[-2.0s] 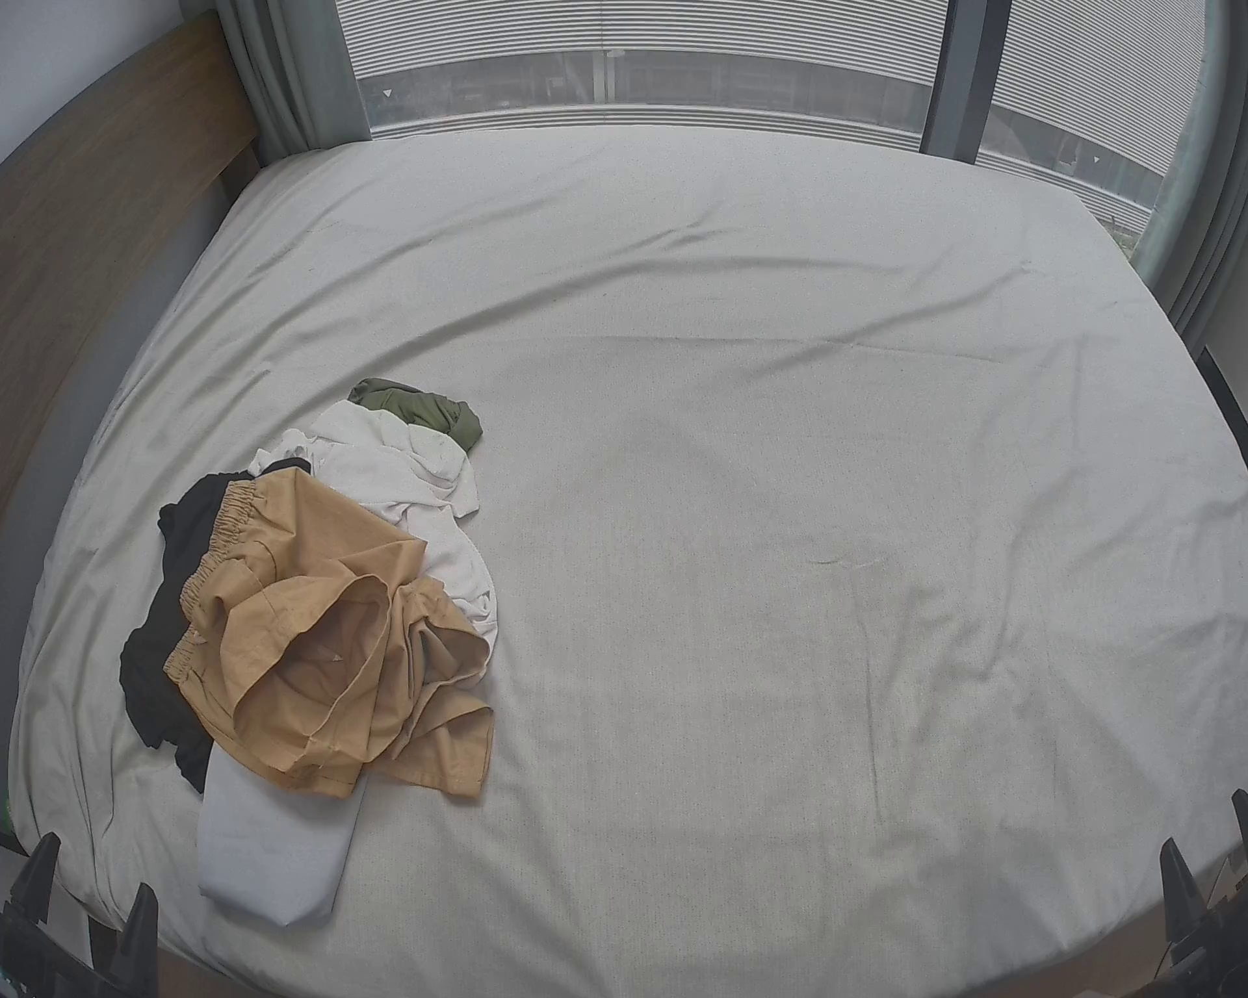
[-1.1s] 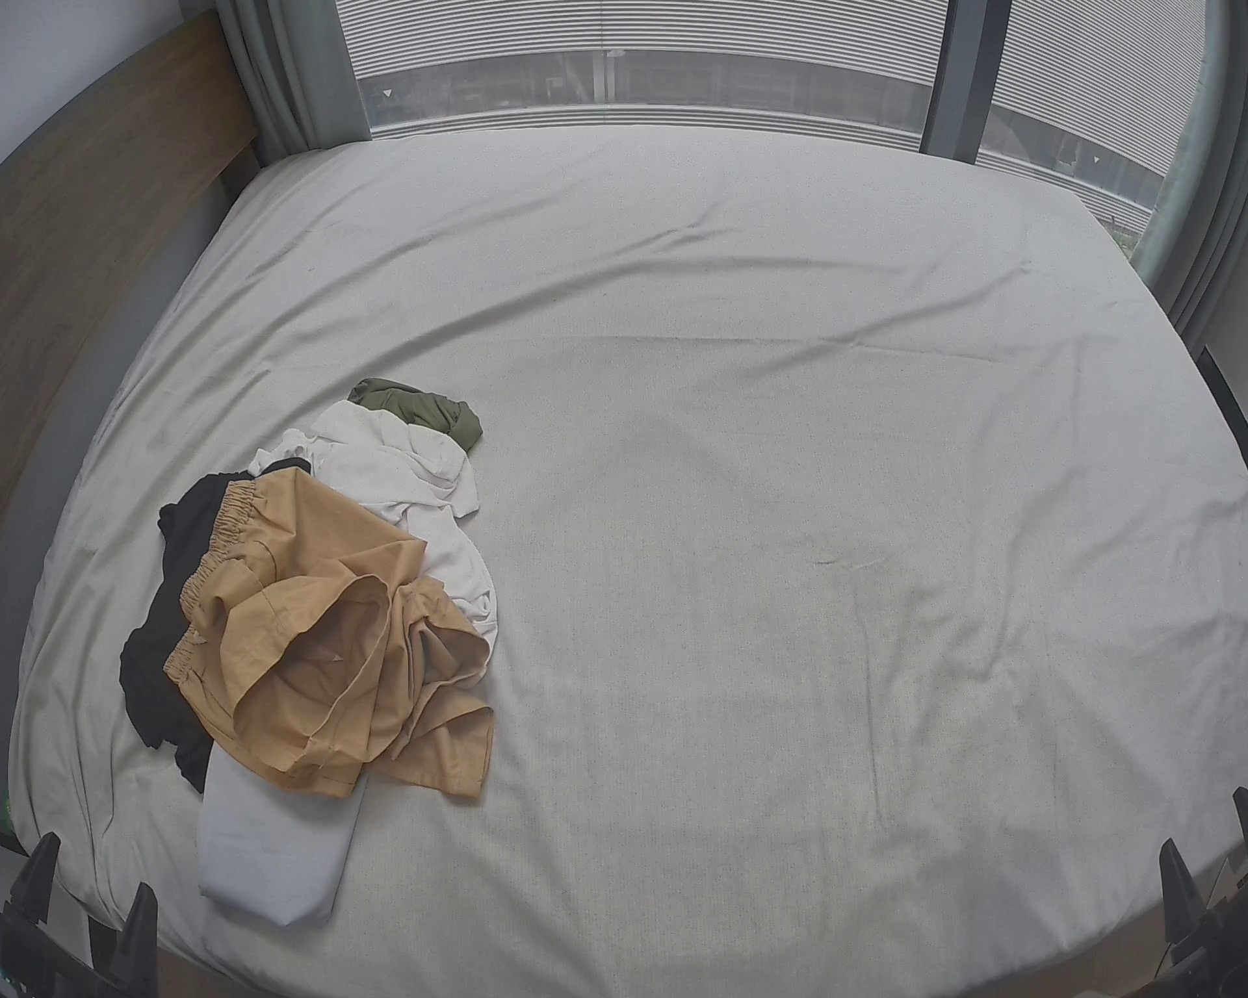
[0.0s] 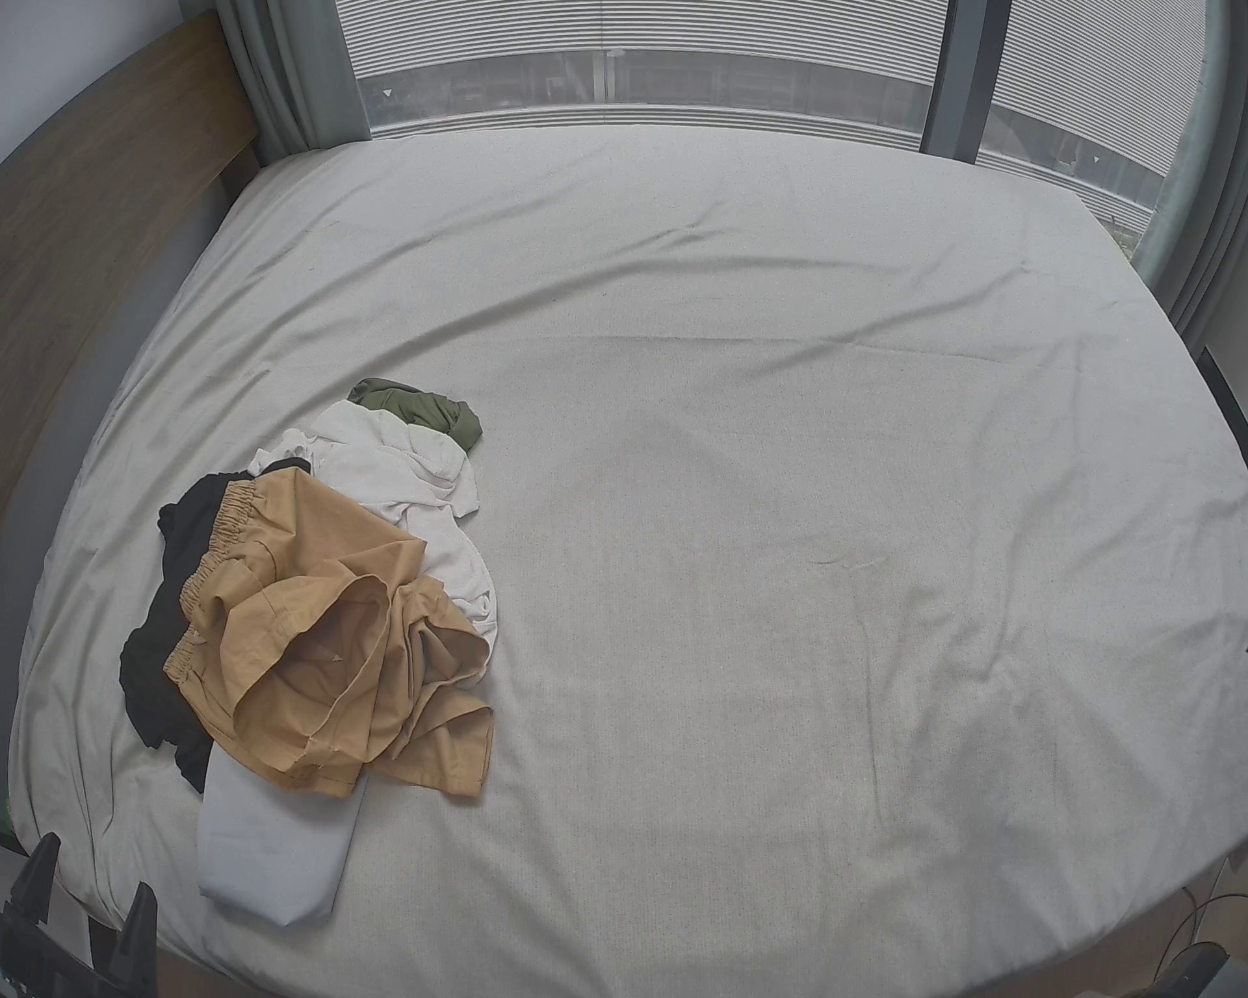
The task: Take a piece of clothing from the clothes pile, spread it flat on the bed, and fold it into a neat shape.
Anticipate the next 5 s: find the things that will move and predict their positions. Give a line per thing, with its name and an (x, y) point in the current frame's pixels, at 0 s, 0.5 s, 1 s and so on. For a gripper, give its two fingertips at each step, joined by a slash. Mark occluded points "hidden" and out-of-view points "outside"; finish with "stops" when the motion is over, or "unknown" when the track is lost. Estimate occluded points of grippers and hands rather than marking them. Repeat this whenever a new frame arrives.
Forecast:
robot's right gripper: outside (1162, 590)/(1175, 573) (1035, 582)/(1069, 565) (861, 637)/(923, 607) (680, 679)/(768, 640) (554, 711)/(651, 677) (490, 766)/(586, 733) (443, 777)/(537, 755) (414, 807)/(506, 789) (394, 793)/(485, 781) (434, 764)/(452, 763)

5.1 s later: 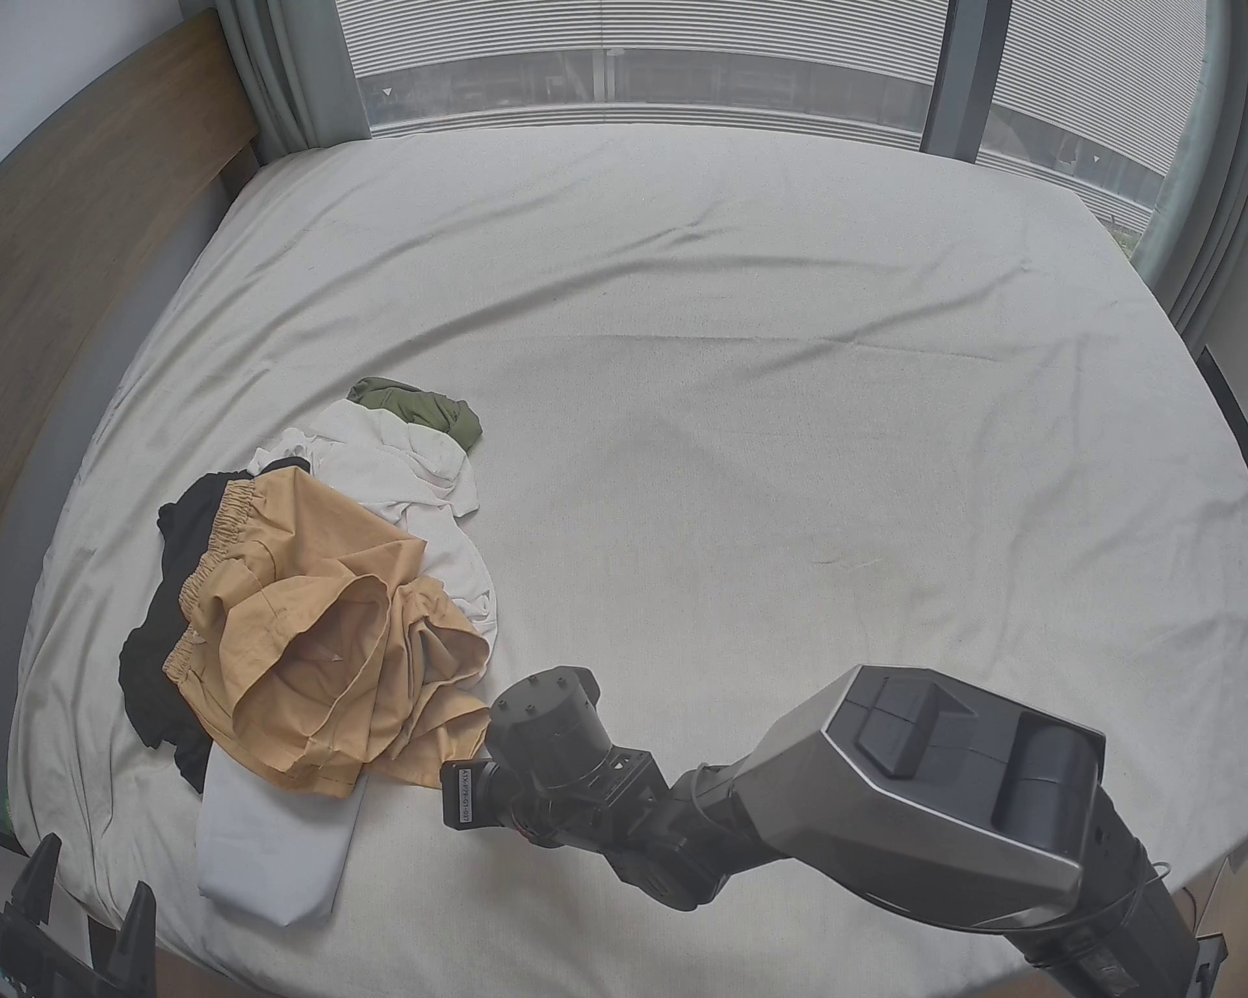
tan shorts: (324, 643) (338, 655) (361, 664) (395, 667) (429, 671) (483, 691) (538, 711) (587, 727) (627, 742) (650, 752) (666, 758)
robot's right gripper: (444, 764)/(449, 764) (495, 765)/(500, 764) (585, 750)/(590, 750) (652, 753)/(658, 753) (719, 741)/(724, 741) (790, 746)/(795, 746) (856, 752)/(860, 752) (904, 776)/(908, 776) (937, 796)/(941, 795) (950, 815)/(954, 814) (969, 818)/(973, 817)

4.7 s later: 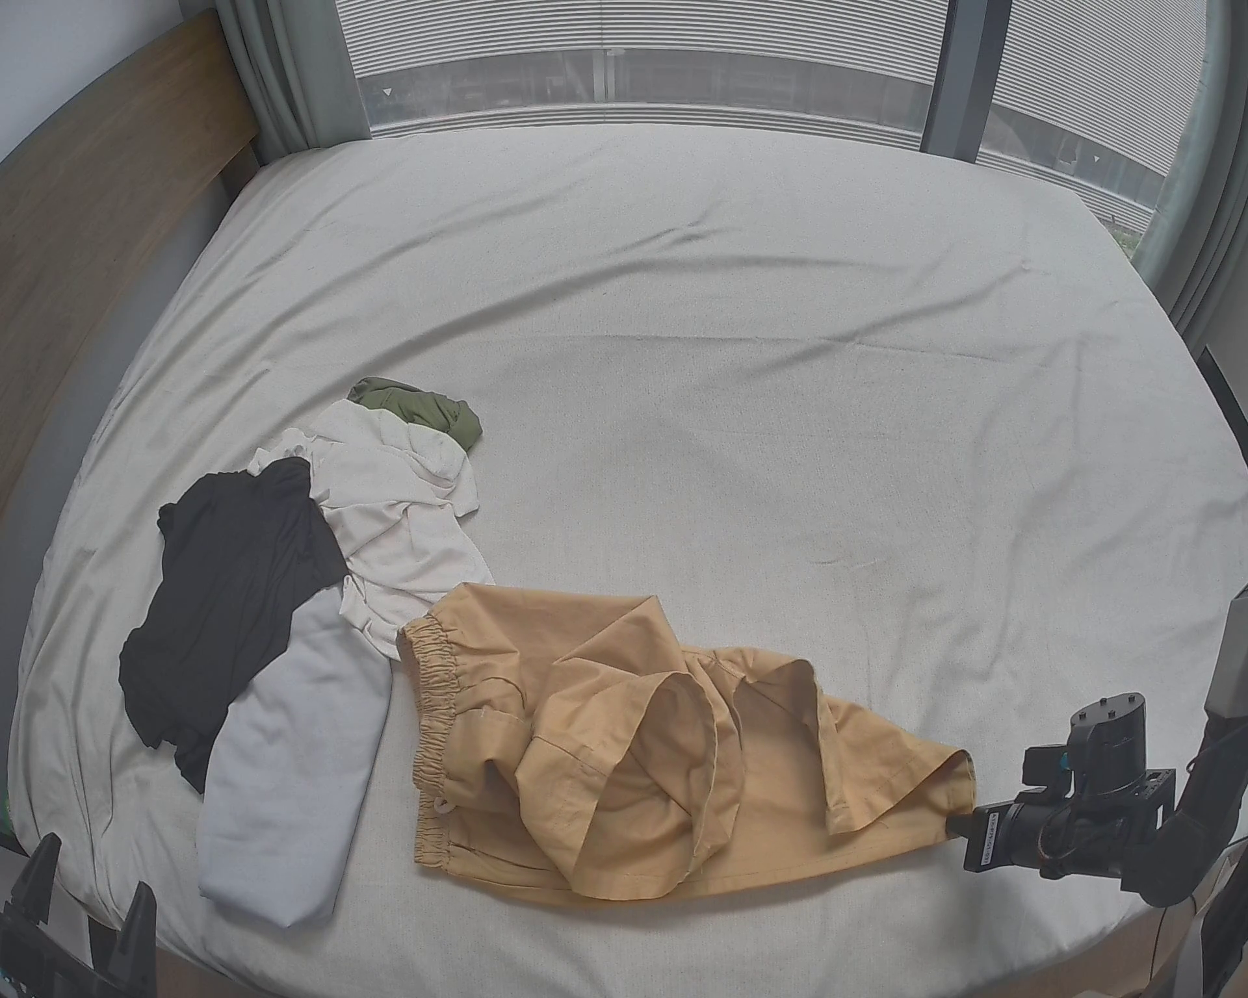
robot's right gripper: (953, 815)/(957, 814) (975, 822)/(979, 821) (977, 820)/(981, 819) (955, 816)/(1005, 807) (937, 782)/(1011, 754) (855, 808)/(923, 751) (818, 804)/(871, 742) (809, 809)/(864, 748) (806, 805)/(861, 744) (745, 848)/(805, 772) (641, 836)/(713, 769)

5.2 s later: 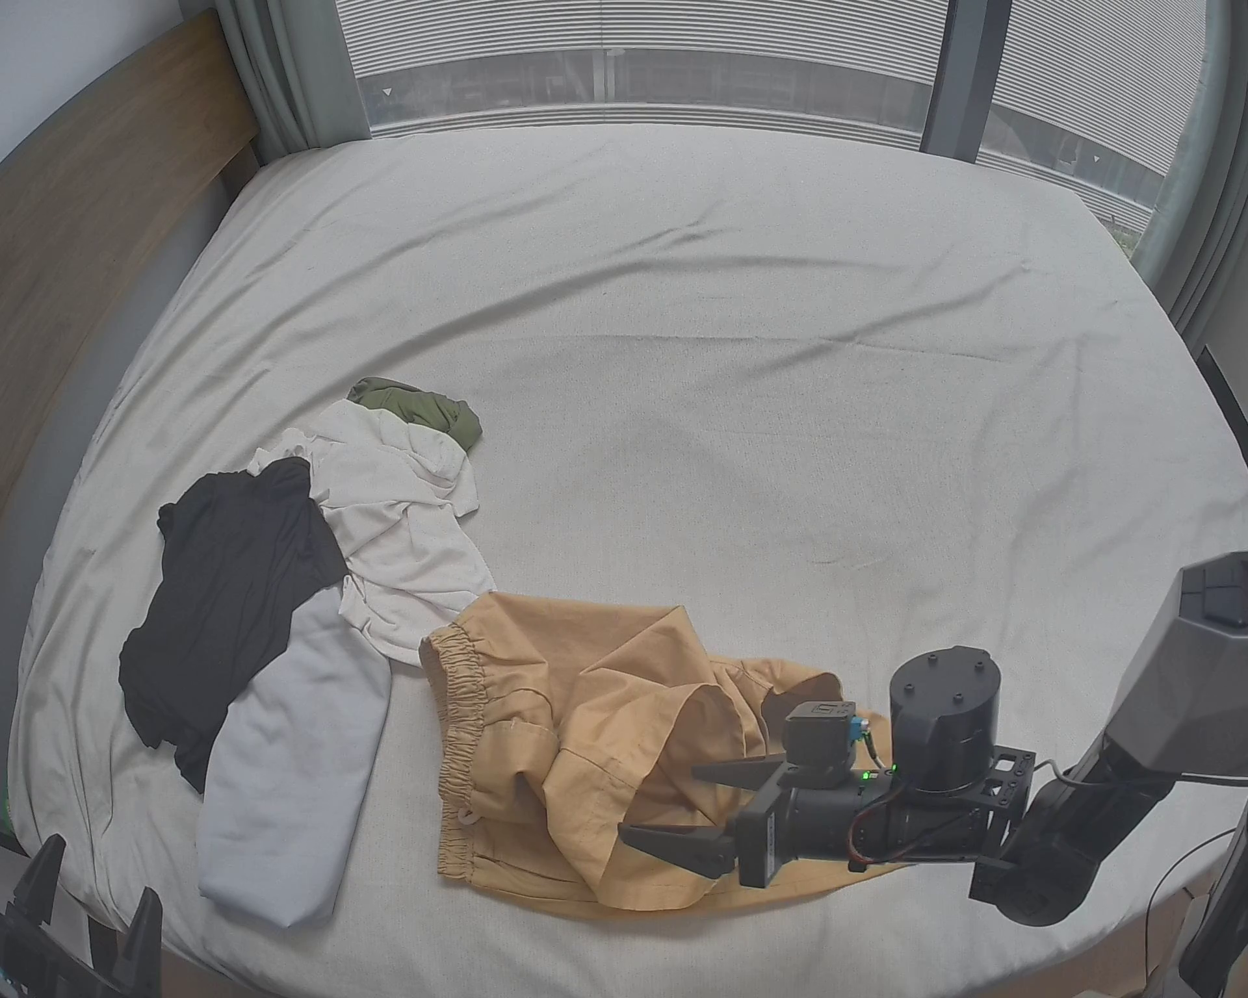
robot's right gripper: (615, 820)/(689, 764) (557, 809)/(632, 757) (555, 800)/(595, 771) (608, 762)/(611, 760) (570, 762)/(632, 723) (520, 775)/(598, 727) (531, 748)/(573, 725) (568, 729)/(572, 727) (688, 649)/(692, 648) (794, 569)/(797, 569) (855, 534)/(857, 534)

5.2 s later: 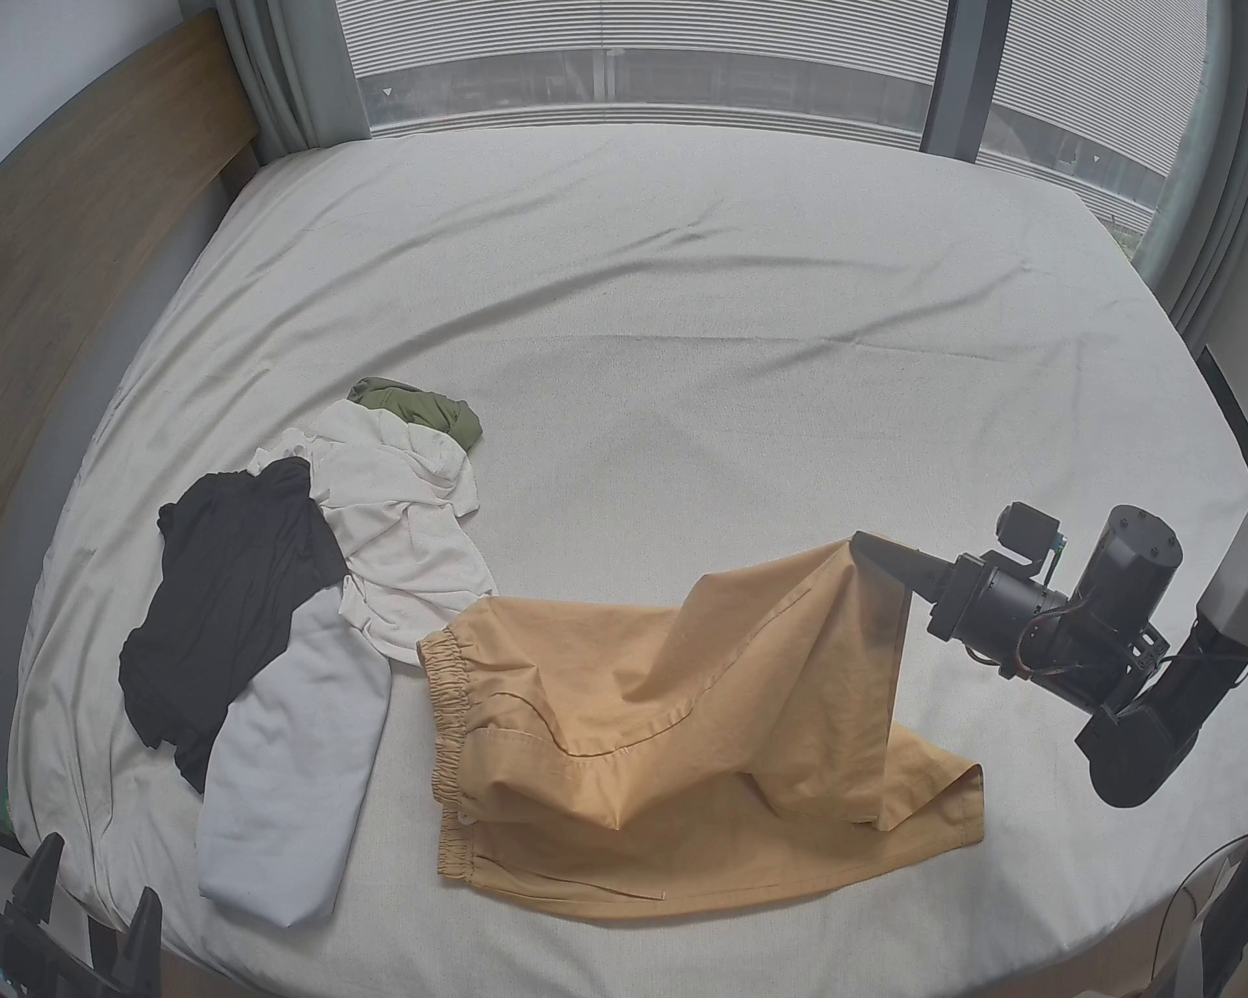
robot's left gripper: (59, 834)/(148, 889) (50, 826)/(134, 878) outside/(38, 711) (190, 448)/(251, 437) (330, 583)/(406, 591) (386, 653)/(462, 662) (407, 706)/(480, 710) (421, 706)/(494, 710) (449, 709)/(518, 708) (474, 716)/(533, 710) (514, 679)/(518, 679)

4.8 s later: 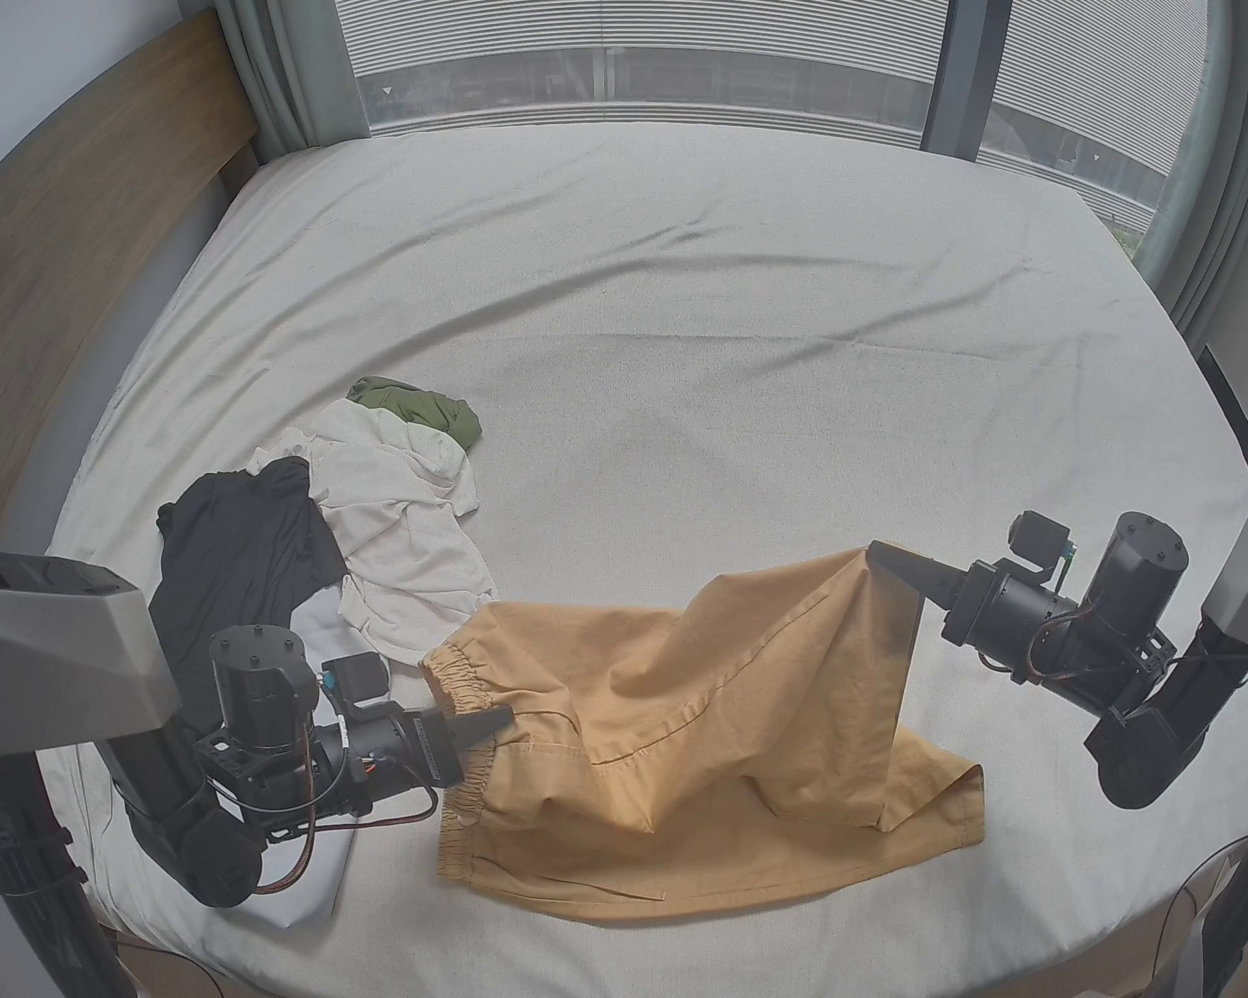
tan shorts: (694, 739) (706, 731) (716, 711) (720, 700) (723, 690) (723, 681) (723, 672) (719, 664) (718, 663) (716, 651) (708, 639)
robot's left gripper: (506, 709)/(510, 708) (533, 677)/(537, 677) (535, 631)/(539, 631) (526, 595)/(530, 595) (508, 553)/(511, 553) (492, 513)/(495, 513) (474, 484)/(477, 483) (451, 459)/(454, 458) (451, 468)/(453, 467) (425, 456)/(428, 455) (411, 454)/(413, 453)
robot's right gripper: (876, 541)/(878, 542) (904, 513)/(906, 514) (949, 478)/(950, 479) (975, 461)/(976, 462) (1001, 447)/(1002, 448) (1010, 442)/(1011, 443) (1012, 447)/(1013, 448) (1013, 460)/(1014, 461) (1017, 448)/(1017, 449) (1024, 422)/(1025, 423) (1026, 420)/(1027, 421)

